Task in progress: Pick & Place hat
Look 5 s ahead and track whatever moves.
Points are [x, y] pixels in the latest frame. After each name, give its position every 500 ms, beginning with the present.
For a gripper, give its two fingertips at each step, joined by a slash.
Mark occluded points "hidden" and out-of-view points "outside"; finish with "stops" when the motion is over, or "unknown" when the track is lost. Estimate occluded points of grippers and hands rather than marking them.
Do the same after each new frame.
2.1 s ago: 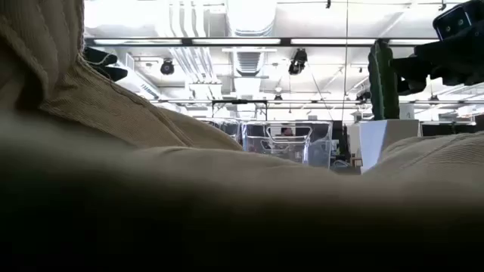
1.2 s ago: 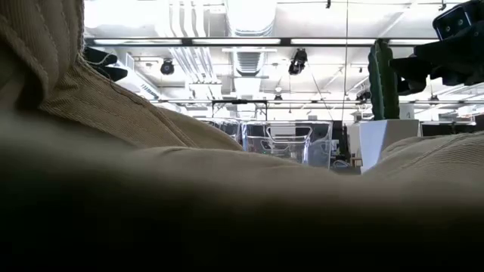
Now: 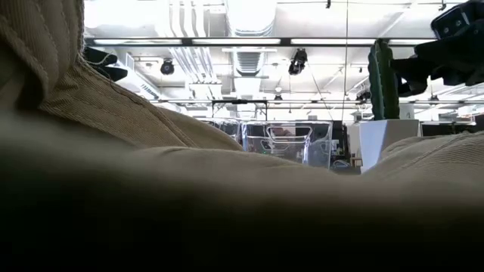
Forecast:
tan baseball cap: [204, 181] [204, 181] [204, 181] [204, 181] [204, 181] [208, 182] [225, 188] [242, 194] [257, 177] [270, 155] [282, 140]
robot's right gripper: [414, 50]/[391, 64] [403, 45]/[393, 73] [384, 42]/[382, 68] [422, 4]/[439, 39] [442, 35]/outside [371, 134]/[416, 173] [322, 162]/[363, 190] [320, 186]/[321, 187] [302, 51]/[302, 51] [312, 58]/[312, 58] [303, 130]/[303, 130]

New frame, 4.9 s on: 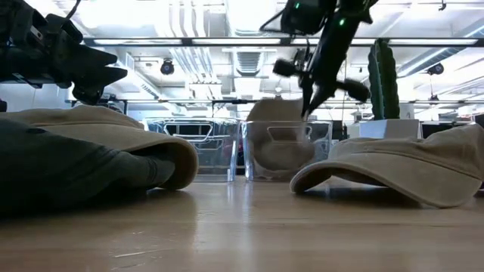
tan baseball cap: [281, 138] [285, 151] [286, 153] stops
tan baseball cap: [100, 141] [100, 141] [100, 141] [100, 141] [100, 141] [100, 141] [95, 133] [103, 128] [166, 98] [232, 67] [288, 55]
robot's left gripper: [124, 79]/[116, 68] [124, 79]/[116, 68] [124, 79]/[116, 68] [126, 75]/[118, 69] [124, 78]/[120, 58] [120, 87]/[120, 65] [102, 76]/[98, 50] [81, 116]/[81, 89] [81, 153]/[86, 131] [121, 61]/[115, 33] [131, 46]/[124, 19]
robot's right gripper: [303, 119]/[303, 119] [307, 139]/[314, 140] [315, 97]/[323, 102] [375, 92]/[384, 105] [267, 84]/[283, 107] [163, 123]/[178, 146] [148, 105]/[159, 124] [156, 97]/[161, 106] [162, 81]/[162, 81] outside [303, 26]/[303, 26]

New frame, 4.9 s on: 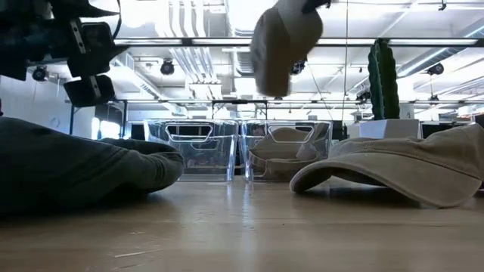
tan baseball cap: [286, 153] [298, 155] [308, 157] stops
tan baseball cap: [285, 42] [299, 107] [305, 132] stops
tan baseball cap: [405, 166] [405, 166] [405, 166] [405, 166] [405, 166] [395, 167] [371, 169] [358, 170] [361, 170] [361, 156] [355, 119]
clear plastic bin: [287, 151] [302, 151] [311, 151] stops
robot's left gripper: [129, 44]/[121, 16] [137, 53]/[132, 27] [142, 63]/[139, 39] [143, 69]/[141, 44] [144, 76]/[142, 52] [145, 86]/[146, 62] [155, 98]/[158, 76] [177, 102]/[178, 82] [210, 145]/[205, 150] [239, 161]/[235, 176] [255, 141]/[255, 142]
robot's right gripper: [303, 14]/[303, 14] [331, 106]/[331, 106] [340, 104]/[339, 104] [338, 84]/[327, 80] [416, 55]/[399, 71] [394, 144]/[385, 149] [301, 155]/[312, 164] [300, 157]/[313, 166] [302, 158]/[316, 168] [301, 156]/[314, 167] [292, 144]/[304, 156]

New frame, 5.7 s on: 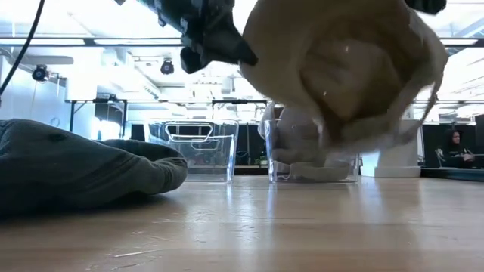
tan baseball cap: [304, 131] [301, 128] [300, 137] [303, 141] [303, 142] [303, 143] [303, 143] [303, 143] [304, 144] [307, 147] [308, 147]
tan baseball cap: [346, 68] [303, 40] [304, 26] [297, 80] [297, 96] [297, 112] [297, 113] [296, 113] [298, 117] [301, 123] [302, 124]
robot's left gripper: [256, 65]/[256, 65] [252, 60]/[252, 59] [258, 24]/[258, 24] [271, 79]/[272, 78] [277, 106]/[278, 105] [279, 116]/[282, 113] [282, 96]/[288, 89] [269, 70]/[276, 63] [212, 51]/[218, 46] [181, 55]/[186, 50] [91, 97]/[90, 93]
robot's right gripper: [352, 12]/[360, 22] outside/[359, 5] [360, 19]/[368, 27] [356, 27]/[366, 35] [337, 30]/[347, 38] [339, 36]/[348, 44] [332, 47]/[341, 54] [298, 80]/[306, 84] [299, 155]/[307, 156] [301, 123]/[309, 125] [306, 63]/[312, 70]

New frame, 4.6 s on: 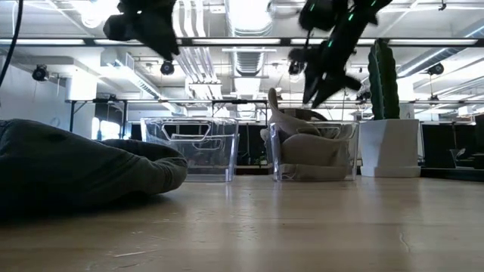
dark green baseball cap: [80, 166] [80, 166] [80, 166] [81, 152] [79, 153] [77, 165] [117, 131] [162, 70] [183, 82] [194, 131] [192, 134]
dark green baseball cap: [102, 166] [102, 166] [102, 166] [102, 159] [111, 164] [110, 173] [61, 176] [34, 177] stops
robot's left gripper: [172, 59]/[177, 55] [62, 114]/[60, 112] outside outside outside [35, 110]/[39, 95] [65, 75]/[65, 74] outside [173, 67]/[173, 67] [200, 100]/[202, 100] [186, 104]/[191, 105]
robot's right gripper: [303, 107]/[311, 109] [306, 59]/[312, 67] [286, 90]/[296, 103] [207, 99]/[219, 118] [176, 151]/[193, 170] [147, 170]/[165, 189] [178, 127]/[193, 145] [263, 45]/[271, 54] [282, 64]/[291, 70] [290, 77]/[299, 83] [291, 80]/[300, 86]

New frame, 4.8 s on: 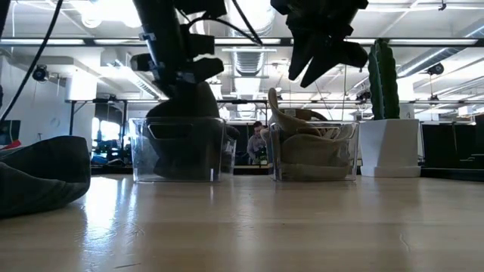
dark green baseball cap: [36, 177] [36, 177] [36, 177] [36, 177] [71, 170] [94, 165] [93, 164] [95, 163] [103, 162] stops
robot's left gripper: [188, 112]/[193, 113] [177, 80]/[184, 79] [94, 75]/[98, 70] outside [60, 195]/[69, 180] [166, 66]/[169, 50] [76, 122]/[74, 120] [9, 131]/[11, 125] [59, 159]/[67, 156] [68, 163]/[71, 158] [71, 161]/[72, 151]
robot's right gripper: [292, 80]/[301, 86] [291, 79]/[300, 85] [259, 73]/[267, 86] [207, 115]/[218, 132] [193, 124]/[206, 140] [191, 112]/[203, 127] [170, 120]/[182, 137] [178, 187]/[193, 200] [195, 199]/[210, 210] [198, 195]/[211, 208] [201, 192]/[211, 203]

